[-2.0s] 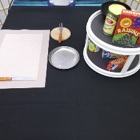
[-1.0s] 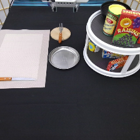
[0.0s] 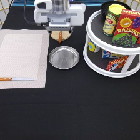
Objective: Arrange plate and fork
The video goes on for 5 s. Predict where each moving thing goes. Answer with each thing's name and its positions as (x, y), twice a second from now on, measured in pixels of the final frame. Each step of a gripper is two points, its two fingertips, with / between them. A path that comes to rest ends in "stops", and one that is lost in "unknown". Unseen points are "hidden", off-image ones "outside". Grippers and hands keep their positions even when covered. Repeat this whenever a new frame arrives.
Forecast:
round metal plate: (64, 58) (64, 58) (64, 58) (64, 58) (58, 57) (51, 56) (43, 56) (33, 56) (24, 56) (19, 55) (17, 55)
gripper: (52, 32)/(69, 32) (53, 44)/(69, 44) (54, 52)/(69, 52) (54, 57)/(68, 57) (49, 58)/(63, 59) (43, 58)/(57, 59) (33, 57)/(48, 58) (24, 57)/(38, 59) (15, 57)/(29, 59) (9, 55)/(23, 57) (7, 54)/(22, 56)

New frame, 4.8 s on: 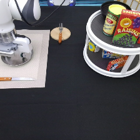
gripper: (8, 54)/(22, 57) (9, 50)/(24, 52) (18, 41)/(34, 42) (33, 36)/(49, 36) (47, 31)/(62, 30) (53, 29)/(67, 27) (54, 33)/(67, 31) (55, 34)/(67, 32) (55, 35)/(68, 33) (55, 35)/(66, 33) (58, 34)/(61, 34)

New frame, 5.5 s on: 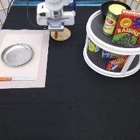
fork with wooden handle: (57, 28) (48, 26) (39, 24) (38, 24) (37, 24) (33, 24) (20, 26) (18, 32) (20, 33) (22, 34) (24, 35)
gripper: (56, 30)/(58, 30) (44, 25)/(46, 26) (36, 25)/(38, 25) (36, 24)/(38, 25) (37, 24)/(38, 26) (33, 24)/(33, 25) (21, 26)/(21, 27) (20, 32)/(19, 34) (24, 34)/(24, 35) stops

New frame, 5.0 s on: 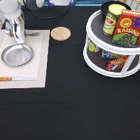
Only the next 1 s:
gripper: (24, 34)/(24, 36) (23, 32)/(23, 37) (20, 25)/(19, 34)

